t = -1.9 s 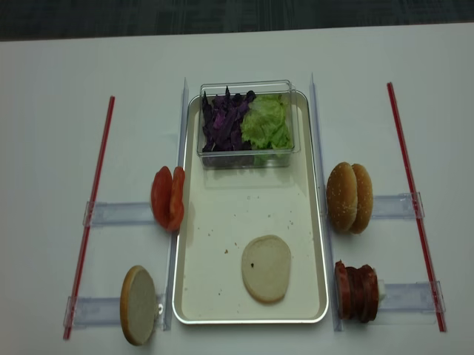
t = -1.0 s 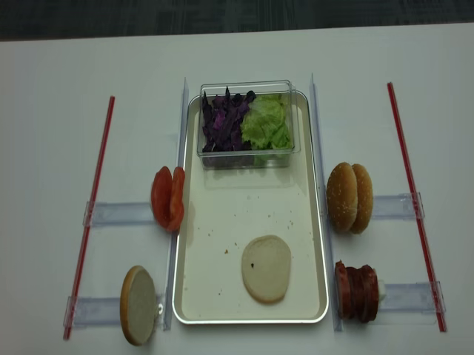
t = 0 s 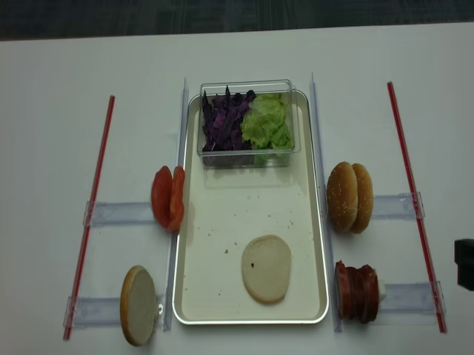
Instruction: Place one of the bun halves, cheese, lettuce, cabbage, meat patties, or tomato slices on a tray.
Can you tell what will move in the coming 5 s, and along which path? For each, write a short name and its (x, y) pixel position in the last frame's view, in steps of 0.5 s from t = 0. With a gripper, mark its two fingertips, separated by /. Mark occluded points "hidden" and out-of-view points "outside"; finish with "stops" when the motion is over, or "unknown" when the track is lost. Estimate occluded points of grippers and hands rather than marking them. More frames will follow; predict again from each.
black robot gripper: outside (456, 191)/(473, 191) (419, 151)/(442, 150) (383, 111)/(411, 109) (342, 83)/(373, 78) (289, 92)/(318, 83) (265, 102)/(292, 91) (259, 108)/(284, 97) (262, 112)/(281, 103) (266, 112)/(279, 106) (269, 111)/(277, 107)

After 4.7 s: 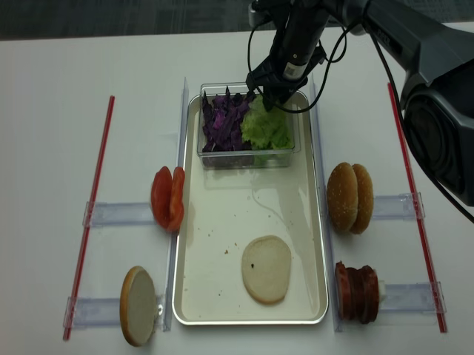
green lettuce leaf: (265, 122) (265, 122) (265, 122) (265, 121) (266, 115) (270, 102) (273, 88) (279, 92) (288, 124) (299, 185) (301, 221)
black robot gripper: (267, 112)/(278, 106) (270, 111)/(277, 108) (272, 111)/(276, 109) (273, 109)/(276, 107) (273, 99)/(276, 98) (273, 85)/(277, 83) (273, 72)/(277, 71) (277, 76)/(281, 74) (287, 108)/(290, 106) (297, 167)/(300, 165) (296, 209)/(300, 206)

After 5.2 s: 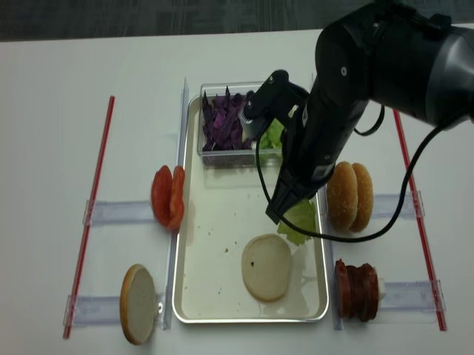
green lettuce leaf: (298, 220) (281, 244) (264, 270) (260, 280) (259, 284) (260, 283) (259, 282) (260, 280) (261, 278) (263, 276) (265, 274)
black robot gripper: (293, 208)/(296, 206) (276, 235)/(280, 233) (259, 262)/(263, 260) (256, 271)/(260, 269) (255, 273)/(258, 271) (255, 271)/(259, 268) (255, 266)/(259, 264) (256, 259)/(260, 257) (259, 255)/(263, 252) (262, 253)/(266, 251) (266, 251)/(270, 249)

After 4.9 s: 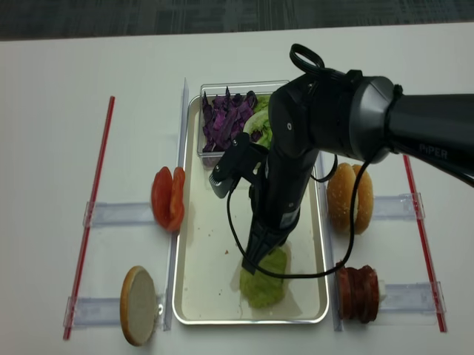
green lettuce leaf: (264, 275) (268, 268) (270, 265) (270, 263) stops
black robot gripper: (264, 252)/(268, 250) (272, 246)/(276, 244) (274, 243)/(278, 241) (268, 241)/(279, 243) (259, 229)/(277, 236) (254, 207)/(274, 216) (275, 150)/(296, 156) (329, 113)/(350, 107) (376, 103)/(405, 100) (397, 92)/(428, 89) (431, 138)/(456, 135)

